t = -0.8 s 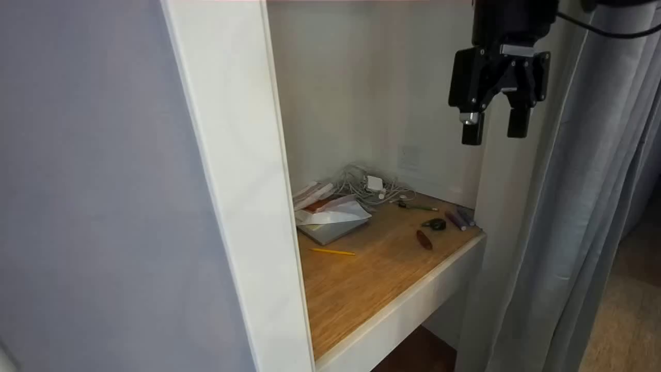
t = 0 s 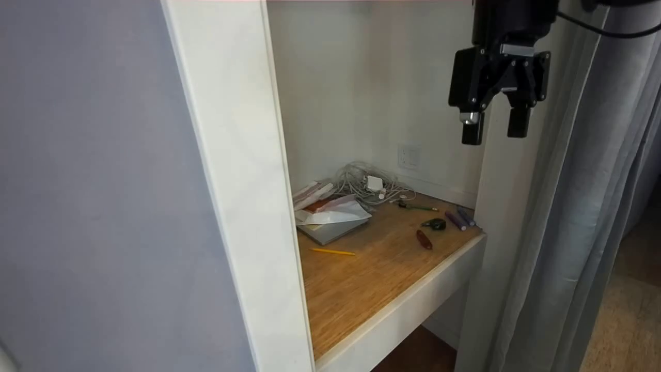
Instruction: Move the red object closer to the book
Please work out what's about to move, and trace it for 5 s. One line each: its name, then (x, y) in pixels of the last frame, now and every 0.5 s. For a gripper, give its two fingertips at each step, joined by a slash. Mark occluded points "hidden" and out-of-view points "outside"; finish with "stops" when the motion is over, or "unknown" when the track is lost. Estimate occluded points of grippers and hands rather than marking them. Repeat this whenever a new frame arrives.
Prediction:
gripper: (515, 135)/(473, 142) (515, 135)/(473, 142) (506, 141)/(460, 146) (475, 165)/(432, 166) (458, 192)/(421, 192) (457, 212)/(424, 213) (457, 212)/(423, 212) (443, 225)/(412, 224) (435, 233)/(407, 232) (427, 236)/(408, 234) (424, 233)/(417, 233)

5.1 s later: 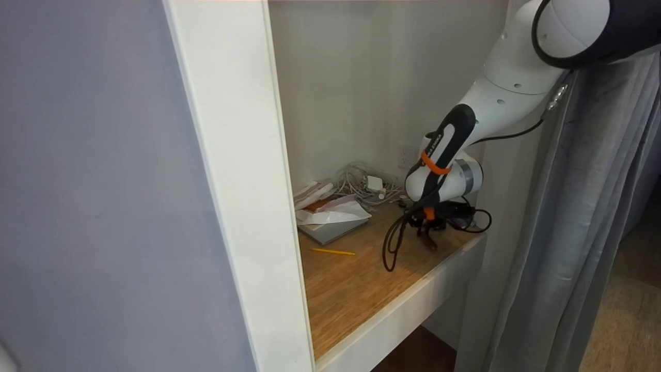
dark red oblong object: (428, 241) (419, 241) (401, 244) (383, 250) (378, 253) (368, 260) (346, 273) (325, 286) (317, 291) (310, 295) (310, 295)
gripper: (425, 233)/(419, 233) (425, 235)/(419, 236) (398, 235)/(391, 235) (369, 245)/(363, 244) (373, 244)/(366, 244) (362, 253)/(355, 254) (334, 267)/(327, 268) (316, 275)/(309, 276) (305, 278)/(298, 280) (302, 282)/(295, 284) (304, 279)/(289, 285)

